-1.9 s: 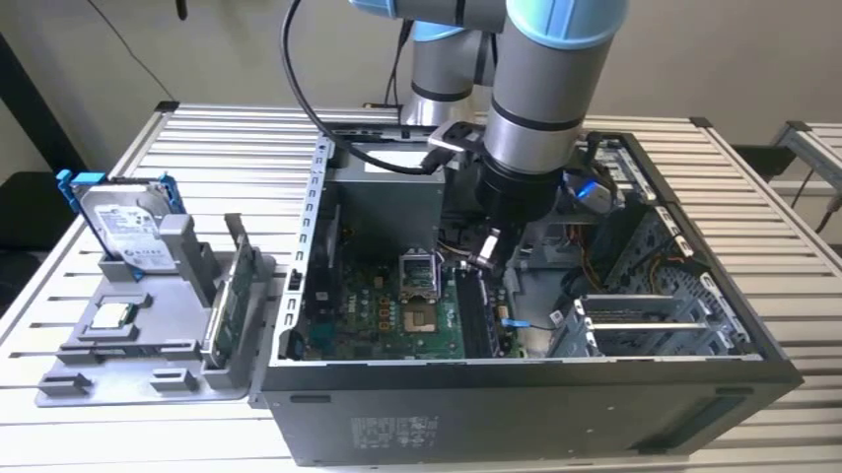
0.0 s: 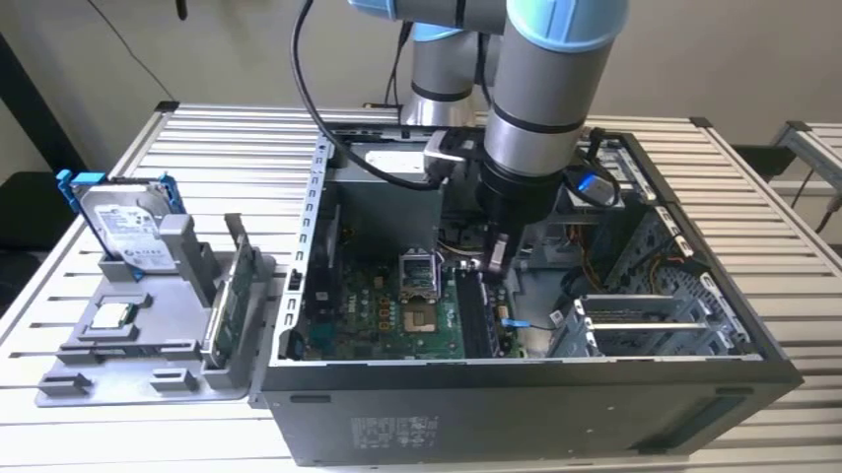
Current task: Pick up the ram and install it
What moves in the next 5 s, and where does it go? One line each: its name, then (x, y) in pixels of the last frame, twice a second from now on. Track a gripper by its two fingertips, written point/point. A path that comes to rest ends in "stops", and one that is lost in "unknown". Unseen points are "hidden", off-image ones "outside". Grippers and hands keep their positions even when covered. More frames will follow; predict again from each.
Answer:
RAM stick: (495, 275) (496, 276) (496, 276) (497, 277) (499, 279) (501, 281) (503, 283) (504, 285) stops

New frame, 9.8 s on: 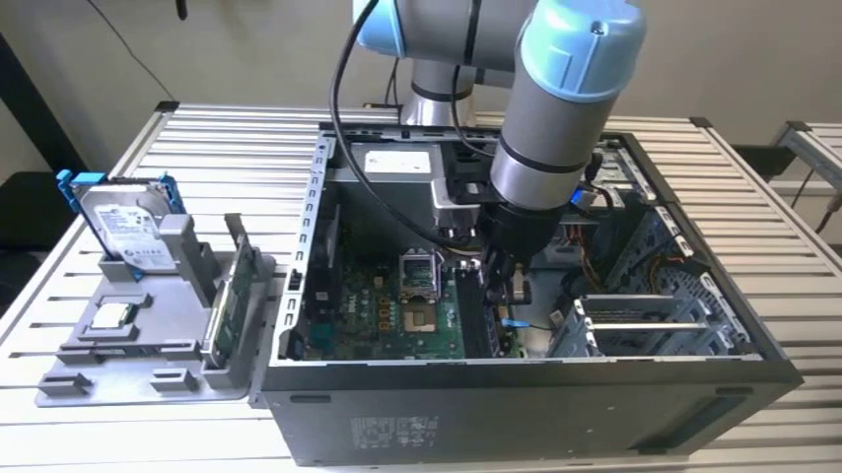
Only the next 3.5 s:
RAM stick: (508, 305) (508, 306) (508, 305) (510, 299) (513, 291) (515, 285) (516, 281) (518, 276)
gripper: (489, 302)/(489, 302) (488, 304)/(488, 304) (488, 304)/(488, 305) (490, 298)/(490, 299) (491, 292)/(491, 293) (494, 282)/(494, 283) stops

